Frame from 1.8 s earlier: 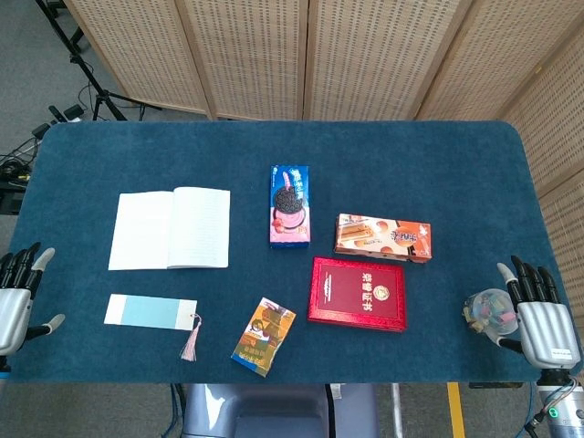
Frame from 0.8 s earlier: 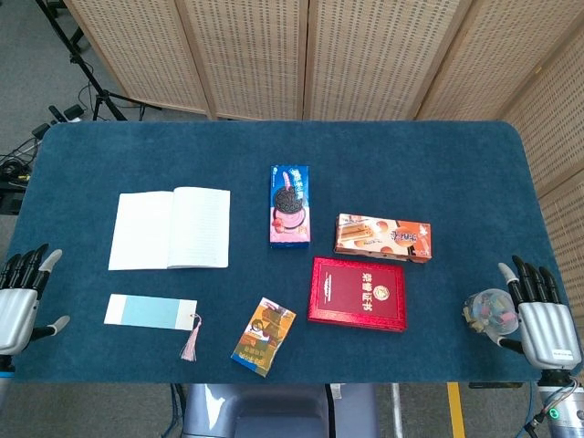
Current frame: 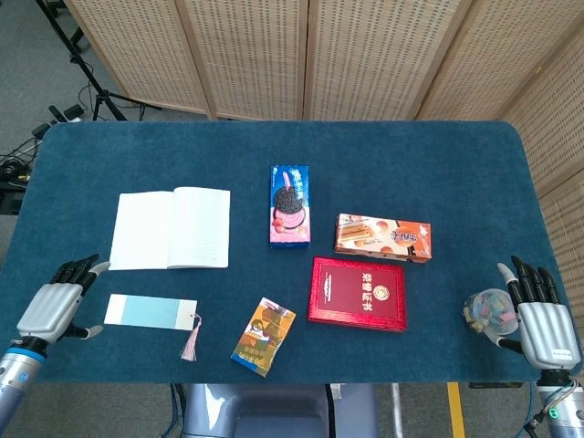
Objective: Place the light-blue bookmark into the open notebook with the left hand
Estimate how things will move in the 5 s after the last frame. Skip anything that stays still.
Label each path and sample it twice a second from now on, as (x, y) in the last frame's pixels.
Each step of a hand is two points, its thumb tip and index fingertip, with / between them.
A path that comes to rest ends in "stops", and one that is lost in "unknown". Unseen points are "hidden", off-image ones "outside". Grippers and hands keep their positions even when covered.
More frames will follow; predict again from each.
left robot hand: (101, 328)/(109, 264) (109, 327)/(124, 277) (119, 329)/(136, 282) (129, 332)/(147, 286) (136, 331)/(154, 288) (138, 329)/(156, 289) stops
right robot hand: (485, 328)/(499, 265) (487, 328)/(503, 264) (491, 327)/(507, 263) (493, 327)/(511, 261) (494, 327)/(513, 260) (495, 327)/(514, 259) (495, 326)/(515, 259) stops

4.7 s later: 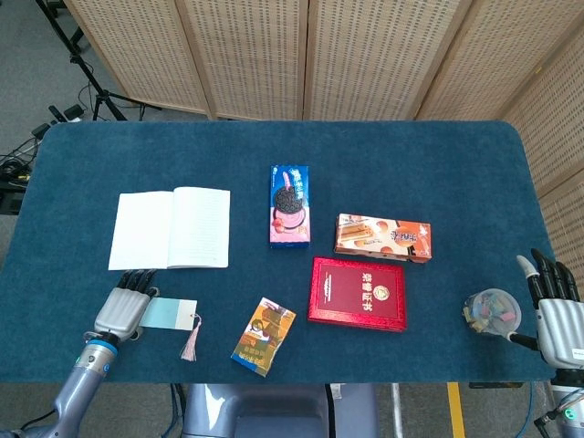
light-blue bookmark with pink tassel: (151, 312) (151, 310) (150, 308) (139, 291) (126, 276) (115, 256) (123, 242) (120, 235) (112, 232) (112, 227) (118, 214)
left robot hand: (141, 328)/(157, 294) (140, 327)/(155, 292) (139, 325)/(154, 290) (128, 308)/(142, 273) (117, 294)/(127, 257) (110, 275)/(113, 237) (120, 261)/(120, 224) (120, 254)/(116, 217) (117, 250)/(105, 214) (121, 243)/(104, 211) (127, 230)/(108, 197)

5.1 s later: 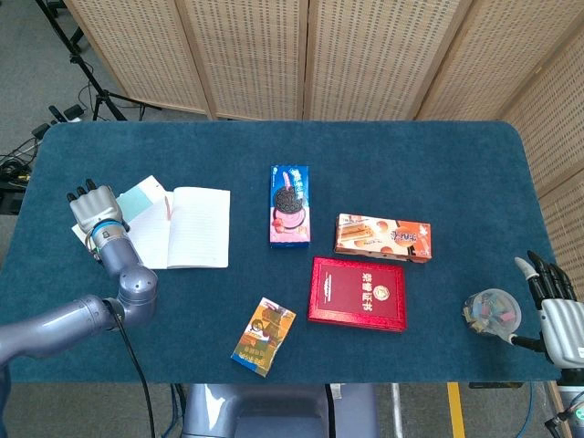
light-blue bookmark with pink tassel: (120, 211) (115, 201) (121, 199) (122, 196) (128, 214) (129, 227) (140, 239) stops
left robot hand: (128, 227)/(109, 194) (125, 219)/(103, 184) (130, 218)/(109, 183) (131, 215)/(111, 180) (135, 232)/(116, 198) (135, 242)/(116, 209) (147, 246)/(124, 210) (159, 224)/(140, 172) (144, 223)/(153, 173) (118, 265)/(142, 226) (99, 270)/(123, 243)

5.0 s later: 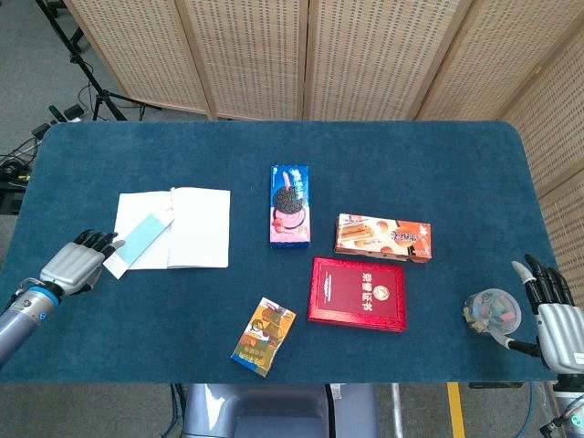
light-blue bookmark with pink tassel: (140, 239) (140, 239) (140, 239) (140, 239) (140, 239) (141, 238) (145, 236) (149, 234) (151, 231) (156, 228) (162, 228)
left robot hand: (99, 270)/(123, 243) (109, 274)/(135, 245) (107, 274)/(131, 246) (96, 279)/(120, 253) (94, 284)/(117, 259) (98, 287)/(121, 262) (106, 286)/(128, 262) (113, 285)/(133, 260) (119, 283)/(137, 258) (128, 283)/(144, 256) (138, 285)/(152, 257)

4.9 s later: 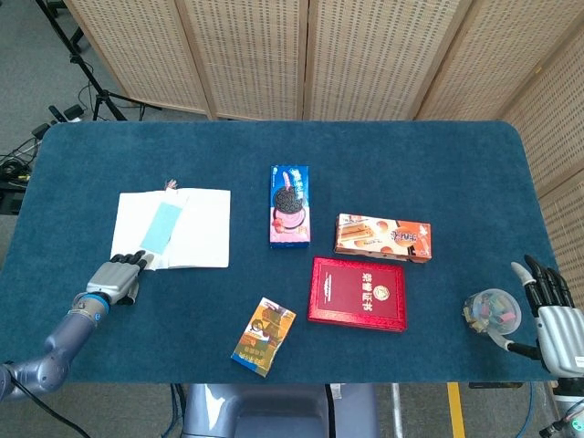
left robot hand: (137, 285)/(151, 256) (141, 287)/(155, 260) (143, 283)/(157, 256) (142, 277)/(157, 249) (127, 253)/(145, 223) (131, 239)/(151, 213) (142, 231)/(162, 206) (144, 226)/(163, 201) (150, 230)/(169, 205) (148, 234)/(165, 208) (141, 236)/(157, 210)

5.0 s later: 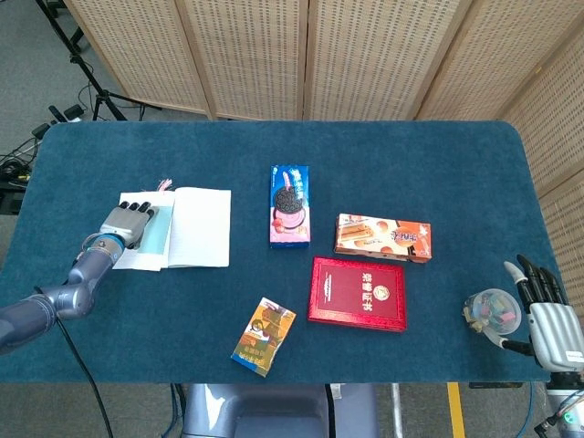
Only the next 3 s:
left robot hand: (141, 236)/(157, 210) (137, 236)/(151, 209) (141, 236)/(154, 209) (145, 235)/(156, 207) (141, 217)/(153, 184) (109, 252)/(108, 198) (82, 295)/(76, 235)

